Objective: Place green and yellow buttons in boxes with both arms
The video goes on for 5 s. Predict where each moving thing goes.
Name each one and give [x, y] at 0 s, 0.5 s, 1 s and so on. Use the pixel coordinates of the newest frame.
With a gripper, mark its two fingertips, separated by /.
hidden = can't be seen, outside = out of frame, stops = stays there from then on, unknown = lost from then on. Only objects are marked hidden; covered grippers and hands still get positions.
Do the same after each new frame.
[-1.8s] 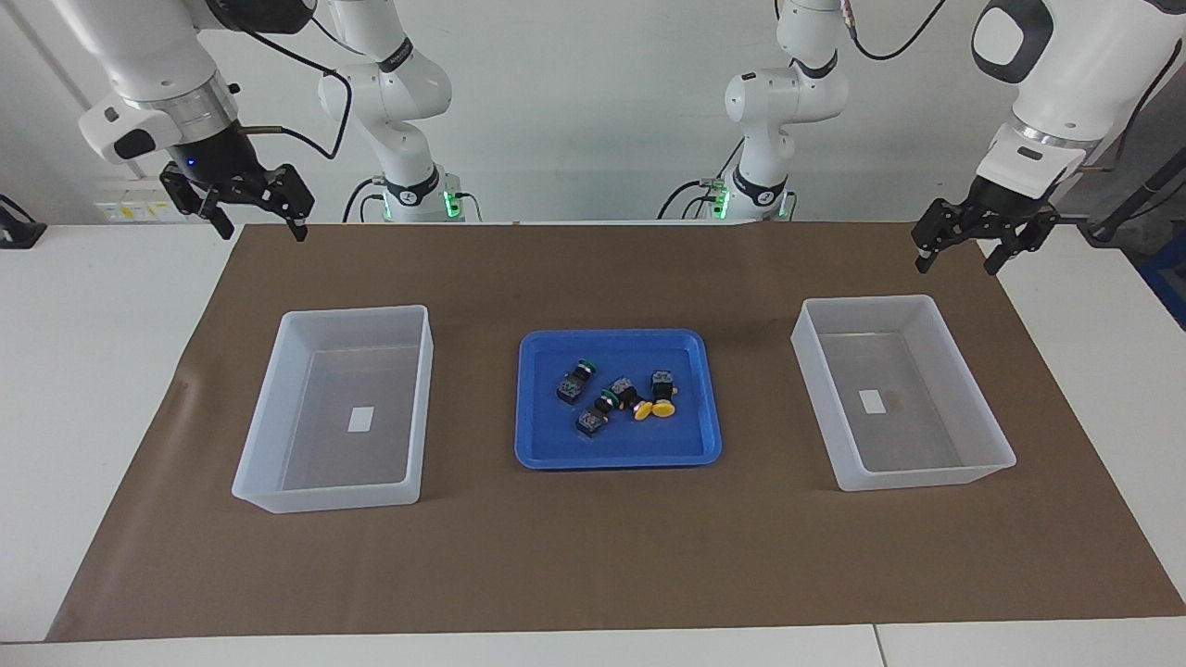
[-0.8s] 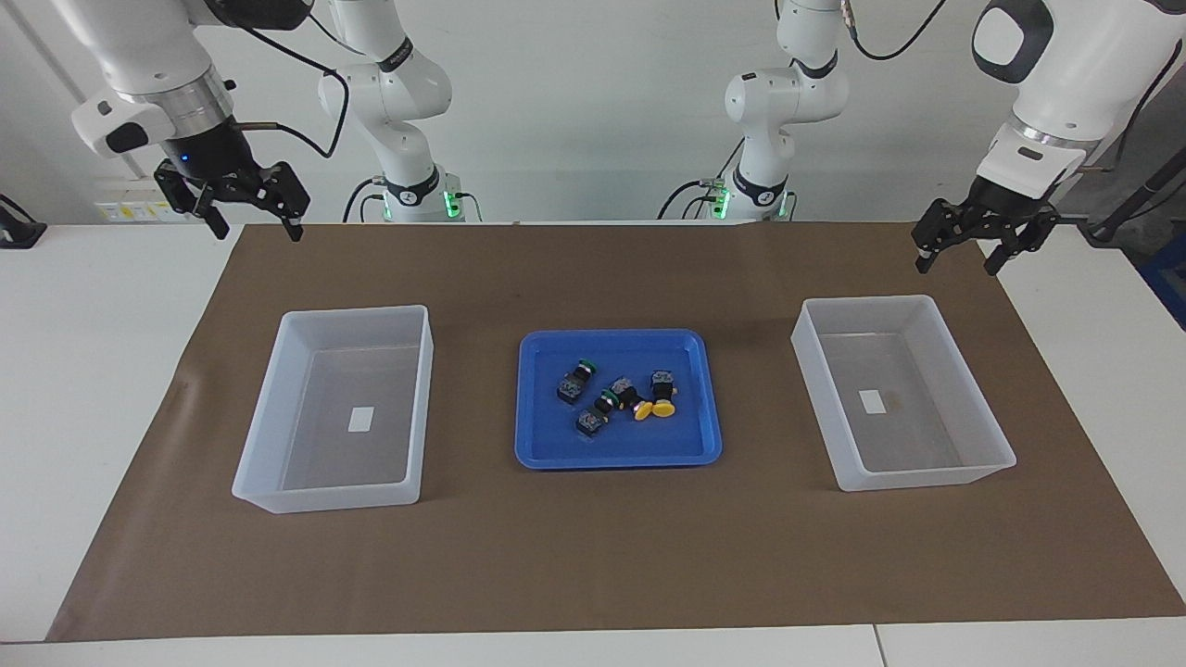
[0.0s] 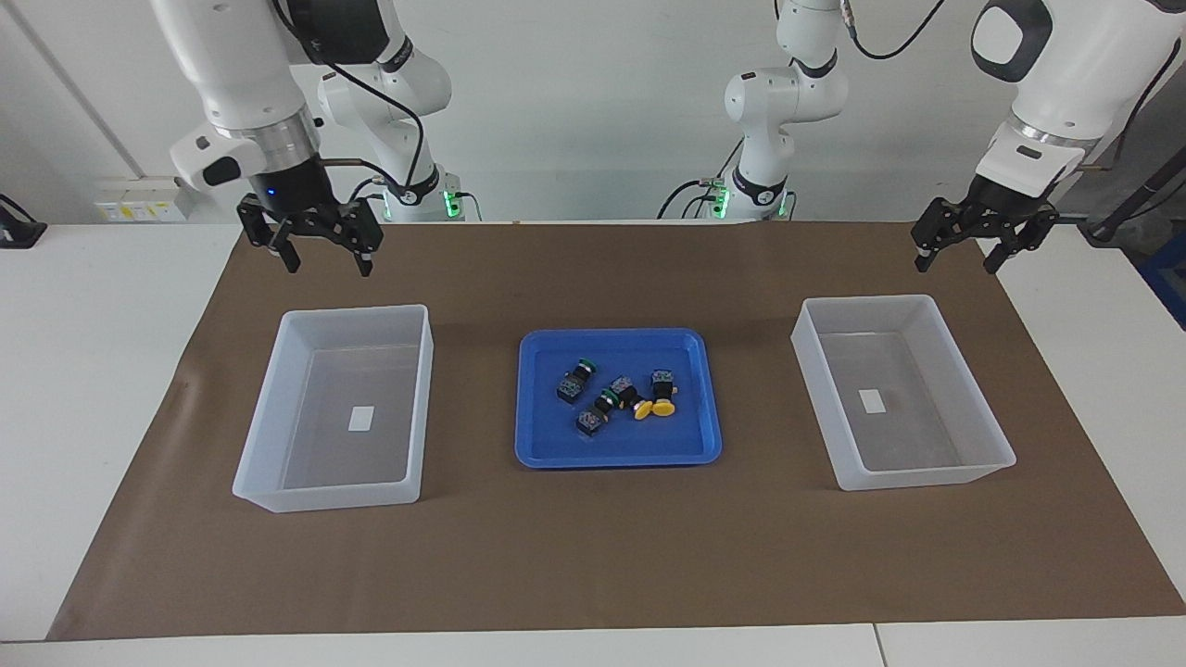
green button: [574, 382] [574, 382] [574, 382] [574, 382] [574, 382] [574, 382] [568, 380] [544, 374] [442, 382] [316, 413] [329, 431]
robot's left gripper: [927, 268]/[991, 268] [927, 268]/[991, 268] [927, 268]/[991, 268] [927, 268]/[991, 268] [927, 268]/[991, 268] [926, 267]/[990, 268] [925, 267]/[989, 268] [927, 267]/[991, 268] [924, 262]/[988, 263] [880, 283]/[945, 287] [768, 328]/[826, 333]
robot's right gripper: [448, 349]/[505, 356] [514, 365]/[566, 375] [531, 367]/[579, 376] [542, 376]/[589, 385] [545, 379]/[590, 387] [550, 382]/[584, 389] [563, 386]/[583, 389] [541, 375]/[562, 380] [401, 374]/[425, 377] [303, 409]/[327, 409] [325, 434]/[347, 434]

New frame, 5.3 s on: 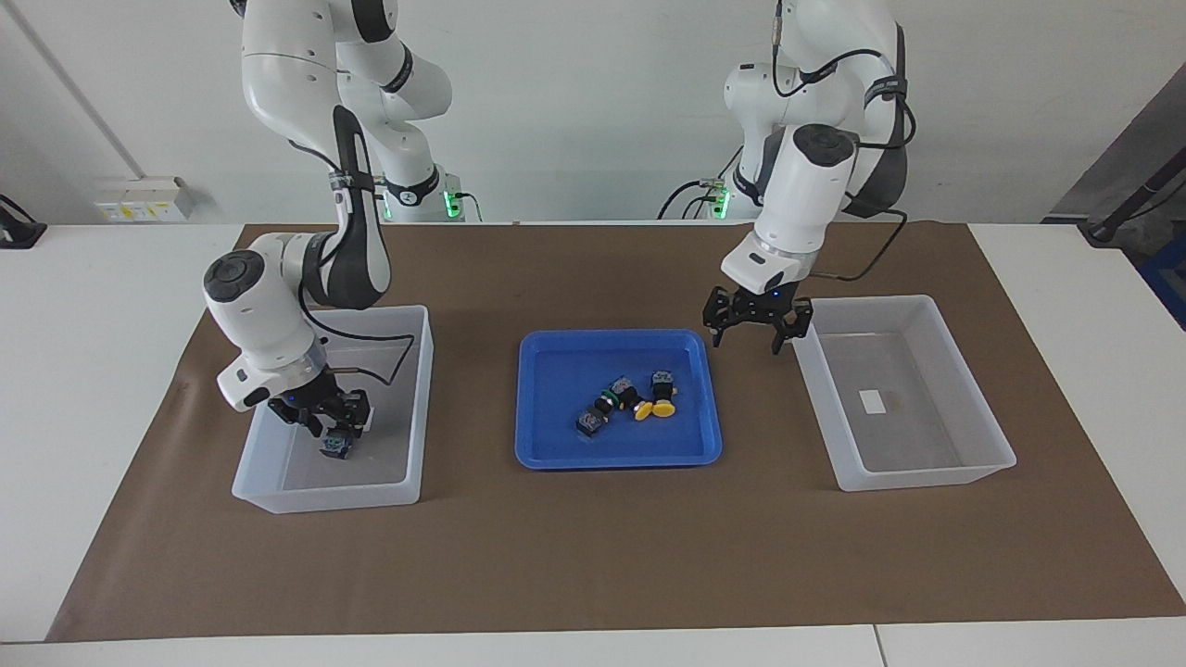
green button: [597, 413] [597, 413] [597, 413] [597, 413] [597, 413] [597, 413] [596, 413] [582, 410] [512, 398] [415, 384] [357, 380]
yellow button: [663, 393] [663, 393] [663, 393] [664, 395] [667, 400] [733, 403] [826, 405] [918, 406] [910, 404] [899, 408] [895, 411]
robot's left gripper: [713, 348]/[767, 355] [674, 371]/[725, 380] [649, 384]/[697, 392] [657, 390]/[680, 393] [677, 396]/[698, 398] [787, 399]/[809, 396] [904, 400]/[925, 395] [901, 397]/[921, 392] [900, 394]/[921, 391] [889, 402]/[910, 399] [879, 402]/[915, 397]
robot's right gripper: [322, 433]/[355, 434] [309, 411]/[365, 412] [407, 384]/[457, 395] [490, 382]/[537, 397] [539, 395]/[585, 412] [563, 405]/[609, 419] [576, 408]/[616, 419] [583, 415]/[605, 422] [527, 393]/[551, 401] [392, 386]/[419, 388] [345, 378]/[371, 373]

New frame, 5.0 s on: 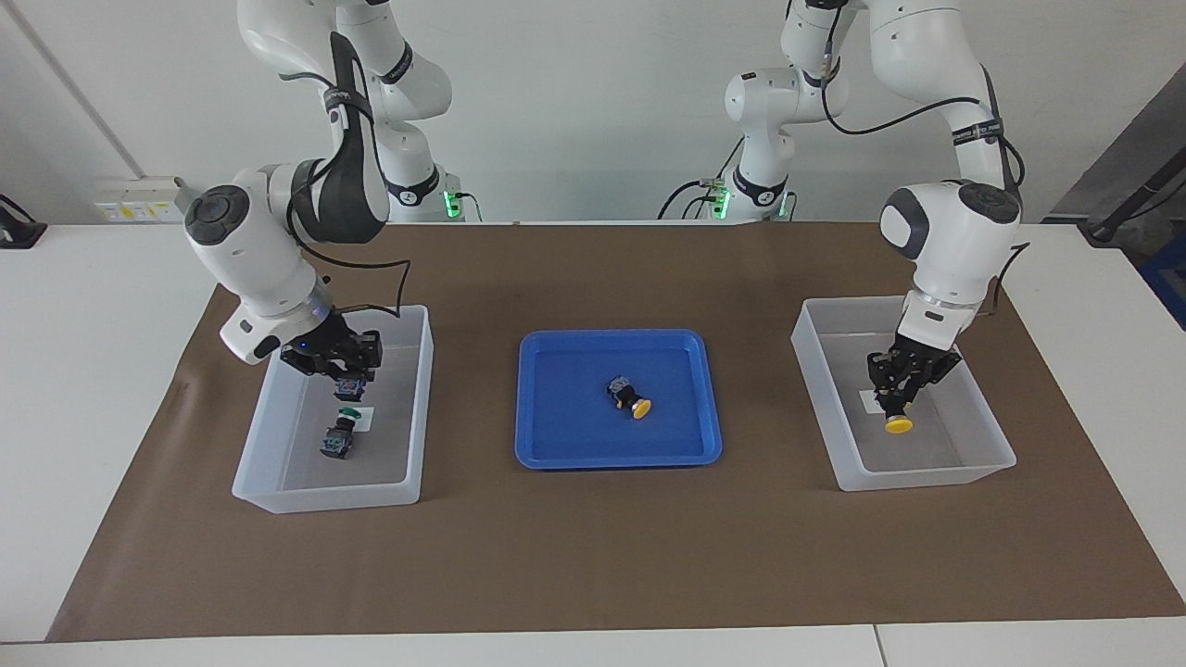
green button: [352, 380] [380, 391] stops
yellow button: [630, 398] [630, 398] [630, 398] [630, 398] [630, 398] [630, 398] [630, 398] [739, 402] [859, 398] [927, 397] [939, 403]
robot's left gripper: [878, 401]/[917, 397] [883, 395]/[935, 389] [767, 380]/[820, 374] [656, 363]/[703, 350] [616, 390]/[659, 376] [605, 401]/[644, 388] [620, 401]/[639, 394] [720, 399]/[740, 393] [856, 395]/[882, 394] [905, 391]/[931, 390] [926, 396]/[951, 397]
robot's right gripper: [347, 378]/[373, 373] [364, 387]/[392, 382] [322, 386]/[379, 380] [239, 331]/[303, 336] [201, 245]/[266, 253] [215, 241]/[280, 248] [225, 242]/[291, 248] [229, 240]/[295, 246] [235, 239]/[303, 244] stops

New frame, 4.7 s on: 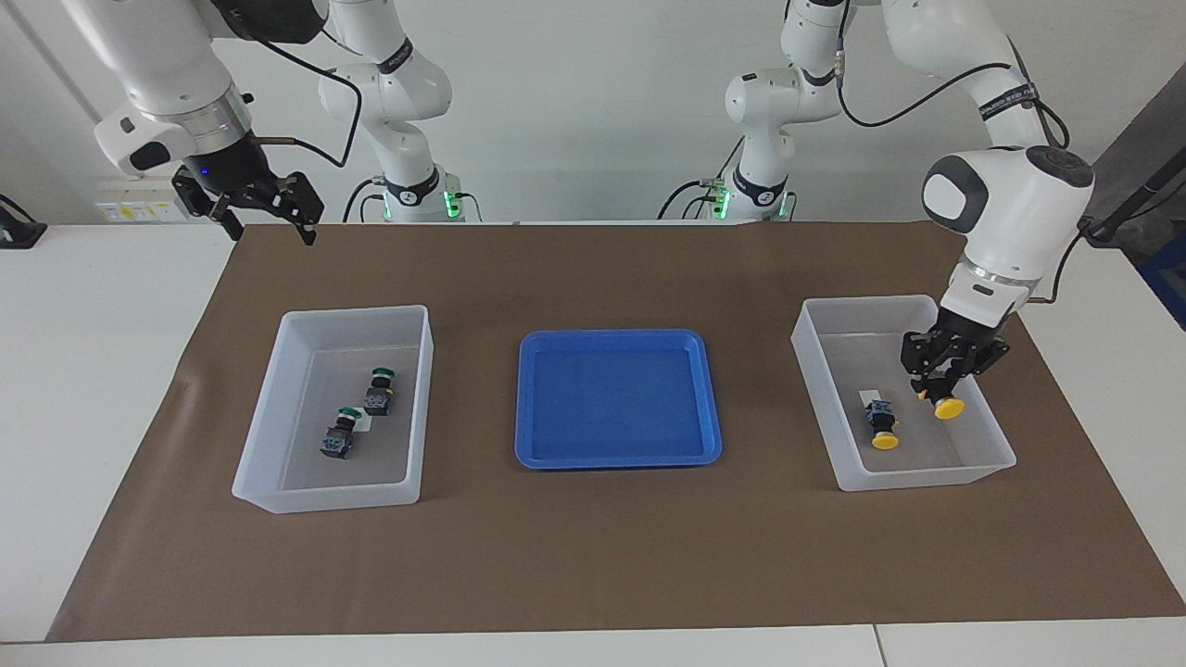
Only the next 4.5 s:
yellow button: [941, 395] [938, 410] [920, 423] [912, 428] stops
robot's left gripper: [923, 389]/[948, 389] [916, 407]/[940, 409] [895, 416]/[935, 419] [913, 397]/[969, 400] [870, 340]/[930, 345] [864, 295]/[930, 298] [885, 258]/[954, 261] [880, 253]/[948, 256] stops

